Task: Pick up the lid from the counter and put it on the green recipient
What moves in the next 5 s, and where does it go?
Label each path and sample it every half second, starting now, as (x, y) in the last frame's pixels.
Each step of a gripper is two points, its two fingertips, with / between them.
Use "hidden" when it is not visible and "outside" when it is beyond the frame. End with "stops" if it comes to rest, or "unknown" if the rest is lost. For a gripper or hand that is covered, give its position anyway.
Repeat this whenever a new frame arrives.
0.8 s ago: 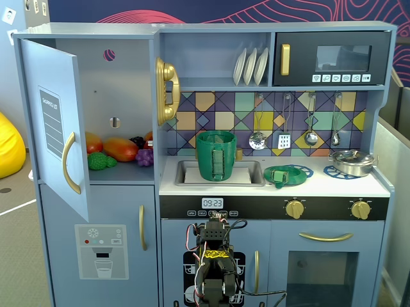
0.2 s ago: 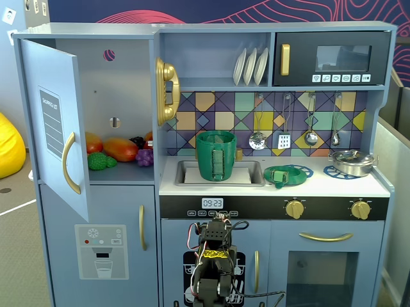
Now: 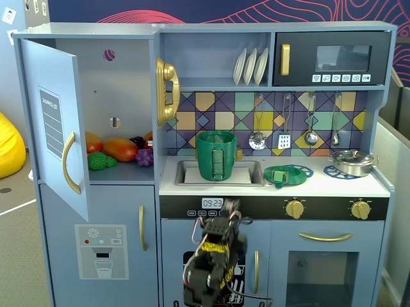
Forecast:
green round lid: (285, 176) (285, 176) (285, 176) (285, 175) (283, 173) (282, 170) (269, 139) (229, 119) (218, 127) (218, 130) (217, 134)
black robot gripper: (231, 240)/(241, 242) (265, 194)/(282, 198) (269, 184)/(286, 187) (272, 176)/(290, 178) (272, 174)/(287, 176) (272, 171)/(285, 173) (259, 141)/(272, 143) (222, 120)/(234, 120) (212, 125)/(225, 125) (212, 129)/(225, 129) (211, 132)/(224, 132)

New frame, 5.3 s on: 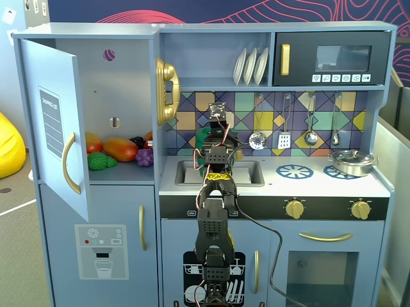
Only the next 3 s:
black robot gripper: (211, 133)/(224, 133) (208, 134)/(224, 134) (202, 125)/(229, 125) (204, 160)/(227, 160) (209, 219)/(222, 219) (211, 245)/(220, 245) (211, 248)/(219, 248)

